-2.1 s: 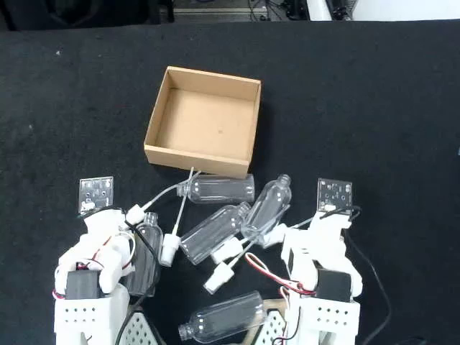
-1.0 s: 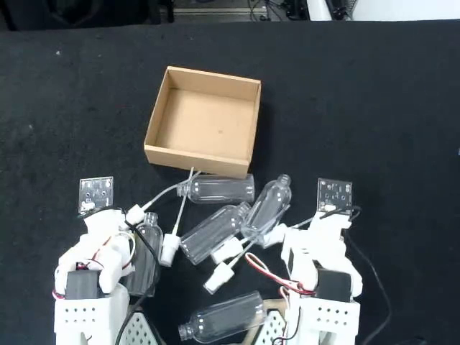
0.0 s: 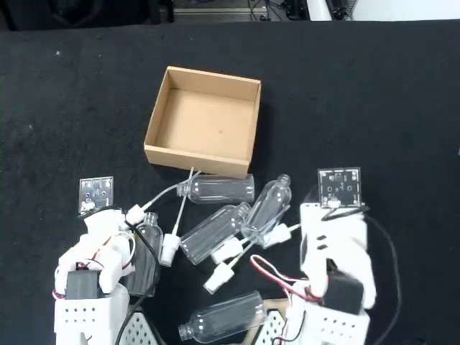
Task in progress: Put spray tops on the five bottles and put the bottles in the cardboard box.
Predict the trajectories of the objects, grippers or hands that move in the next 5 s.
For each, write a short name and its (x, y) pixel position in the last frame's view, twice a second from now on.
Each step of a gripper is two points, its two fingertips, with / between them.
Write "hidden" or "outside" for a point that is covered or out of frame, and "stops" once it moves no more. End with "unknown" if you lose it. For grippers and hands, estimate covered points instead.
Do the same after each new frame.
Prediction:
clear plastic bottle: (144, 257) (144, 257) (144, 257) (144, 257) (143, 259) (139, 255) (137, 246) hidden hidden hidden hidden
left gripper: (115, 253)/(124, 253) (118, 247)/(135, 252) (121, 240)/(146, 250) (124, 234)/(157, 249) (131, 237)/(162, 249) (131, 233)/(160, 244) (112, 224)/(141, 235) (70, 226)/(101, 239) (27, 229)/(61, 243) (2, 231)/(36, 242) (3, 232)/(34, 234)
right gripper: (313, 219)/(322, 219) (309, 219)/(317, 218) (304, 219)/(312, 218) (300, 219)/(308, 217) (298, 224)/(306, 222) (297, 228)/(305, 226) (297, 229)/(305, 226) (297, 229)/(305, 227) (297, 229)/(305, 227) (293, 228)/(301, 225) (284, 225)/(293, 221)

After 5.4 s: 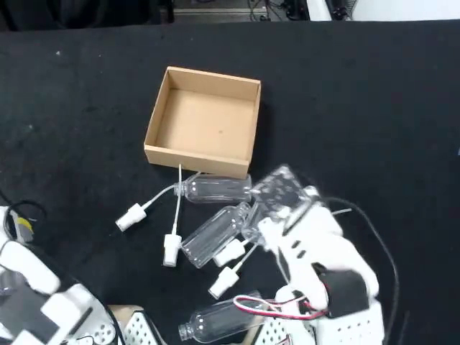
clear plastic bottle: (7, 280) hidden hidden hidden hidden hidden hidden (34, 185) (115, 160) (144, 168) (171, 172)
white spray top: (149, 203) (149, 203) (149, 203) (149, 203) hidden hidden hidden (210, 78) (266, 76) (198, 85) (188, 78)
left gripper: (4, 234)/(32, 227) outside outside outside outside outside outside (14, 164)/(46, 153) (99, 152)/(138, 147) (131, 154)/(166, 155) (160, 155)/(195, 159)
right gripper: (277, 222)/(286, 217) (171, 214)/(178, 199) (129, 214)/(132, 189) (131, 220)/(129, 202) (122, 207)/(121, 193) (107, 182)/(110, 169) (101, 122)/(113, 109) (193, 73)/(221, 60) (248, 62)/(280, 58) (179, 72)/(209, 62) (169, 61)/(199, 52)

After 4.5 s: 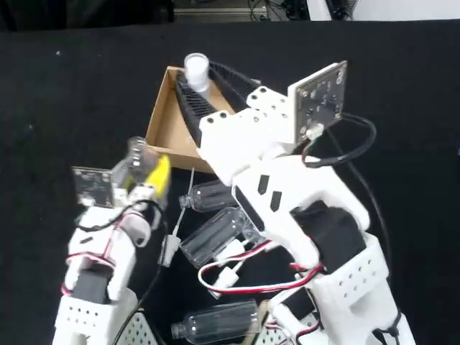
cardboard box: (203, 121) (203, 121) (203, 121) (203, 121) (203, 121) (203, 121) (203, 121) (203, 121) (203, 121) (203, 121) (216, 123)
clear plastic bottle: (144, 168) (171, 172) (174, 174) (178, 176) stops
white spray top: (198, 85) (188, 78) (188, 86) (188, 93) (184, 100) (181, 106) (178, 124) (175, 142) (175, 149) stops
left gripper: (131, 154)/(166, 155) (160, 155)/(195, 159) (163, 156)/(198, 162) (166, 157)/(201, 165) stops
right gripper: (179, 72)/(209, 62) (169, 61)/(199, 52) (170, 71)/(201, 61) (172, 80)/(203, 70) (168, 87)/(198, 76) (165, 93)/(193, 82) (203, 110)/(234, 104) (242, 126)/(275, 126) (253, 138)/(282, 141) (249, 138)/(277, 141) (267, 130)/(279, 129)

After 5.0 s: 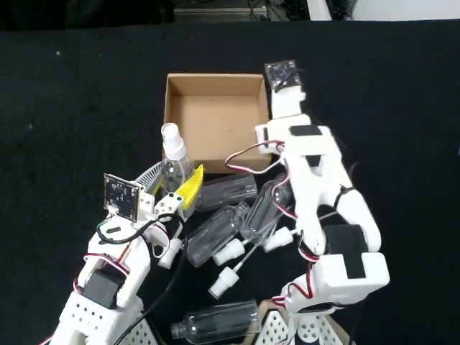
cardboard box: (216, 123) (219, 123) (218, 124) (213, 127) (213, 130) (212, 137) (214, 141) stops
clear plastic bottle: (178, 178) (178, 178) (149, 162) (146, 162) (146, 162) (145, 159) (144, 152) (143, 147) (150, 125) (162, 112) (166, 109)
clear plastic bottle: (220, 193) (220, 193) (220, 194) (219, 195) (218, 198) (218, 203) stops
clear plastic bottle: (214, 234) (214, 234) (214, 234) (213, 235) (211, 240) (211, 243) stops
white spray top: (175, 149) (175, 149) (139, 134) (137, 134) (137, 134) (134, 132) (129, 129) (125, 127) (136, 97) (157, 79) (158, 80)
white spray top: (178, 232) (178, 232) (178, 232) (173, 236) (170, 245) (167, 254) stops
white spray top: (296, 231) (296, 231) (296, 231) (296, 231) (299, 235) (302, 239) stops
left gripper: (165, 160)/(202, 164) (165, 160)/(202, 165) (134, 143)/(171, 142) (130, 144)/(167, 142) (130, 144)/(167, 142) (128, 142)/(167, 139) (123, 136)/(164, 131) (117, 133)/(162, 124) (128, 112)/(170, 105) (147, 98)/(183, 95) (150, 93)/(184, 89)
right gripper: (267, 130)/(279, 129) (270, 130)/(279, 128) (267, 130)/(276, 130) (262, 133)/(271, 131) (260, 140)/(269, 136) (258, 143)/(270, 139) (260, 139)/(277, 135) (285, 149)/(304, 148) (306, 162)/(324, 165) (309, 165)/(326, 169) (309, 165)/(326, 169)

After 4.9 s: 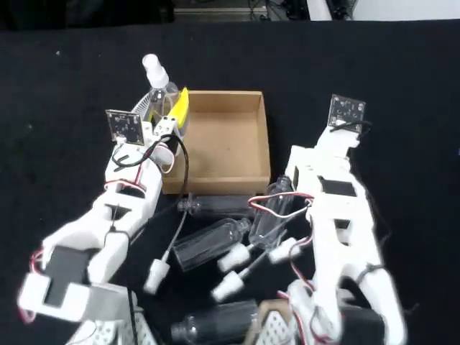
cardboard box: (215, 142) (204, 142) (201, 141) (194, 141) (191, 141) (191, 141) (191, 141) (191, 142) (189, 144) (187, 149) (187, 151)
clear plastic bottle: (167, 108) (162, 115) (156, 120) (144, 110) (149, 102) (152, 103) (152, 103) (152, 103) (151, 104) (152, 110) (154, 110)
clear plastic bottle: (218, 205) (218, 203) (218, 204) (218, 208) (218, 207) (218, 207) (218, 207) (218, 208) (217, 212) (218, 217) (218, 218)
clear plastic bottle: (211, 244) (210, 242) (210, 243) (210, 245) (210, 245) (210, 245) (210, 245) (210, 246) (209, 249) (207, 252) (207, 252)
white spray top: (159, 78) (154, 87) (149, 94) (134, 84) (140, 75) (143, 77) (143, 78) (143, 78) (143, 80) (144, 86) (147, 86)
white spray top: (167, 255) (167, 255) (167, 255) (167, 255) (167, 255) (167, 255) (167, 255) (166, 256) (164, 257) (160, 261) (160, 262)
left gripper: (150, 92)/(185, 88) (147, 97)/(178, 93) (142, 105)/(175, 100) (128, 94)/(162, 88) (134, 86)/(166, 80) (137, 87)/(167, 81) (137, 88)/(167, 82) (137, 88)/(167, 82) (136, 88)/(167, 83) (136, 94)/(167, 89) (139, 93)/(169, 91)
right gripper: (309, 165)/(326, 169) (309, 165)/(326, 169) (309, 165)/(326, 169) (309, 165)/(326, 169) (307, 169)/(325, 172) (264, 167)/(287, 166) (241, 169)/(266, 165) (233, 170)/(254, 165) (235, 169)/(247, 164) (236, 172)/(245, 168) (236, 173)/(245, 168)

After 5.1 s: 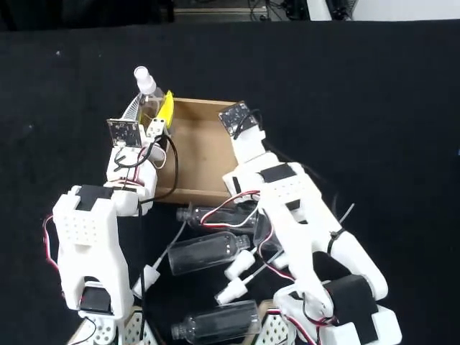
white spray top: (147, 86) (152, 86) (155, 86) (153, 88) (151, 94) stops
left gripper: (140, 93)/(170, 91) (143, 92)/(178, 92) (144, 91)/(179, 93) (141, 90)/(179, 93) (136, 89)/(183, 96) (132, 89)/(180, 95) (123, 104)/(172, 110) (110, 130)/(161, 134) (111, 187)/(161, 191) (150, 233)/(183, 266) (169, 243)/(197, 284)
right gripper: (236, 172)/(245, 168) (236, 172)/(245, 168) (236, 172)/(245, 168) (236, 172)/(245, 168) (236, 172)/(245, 168) (236, 172)/(245, 168) (247, 168)/(259, 164) (265, 161)/(283, 156) (288, 158)/(306, 156) (293, 158)/(311, 156) (293, 158)/(311, 156)

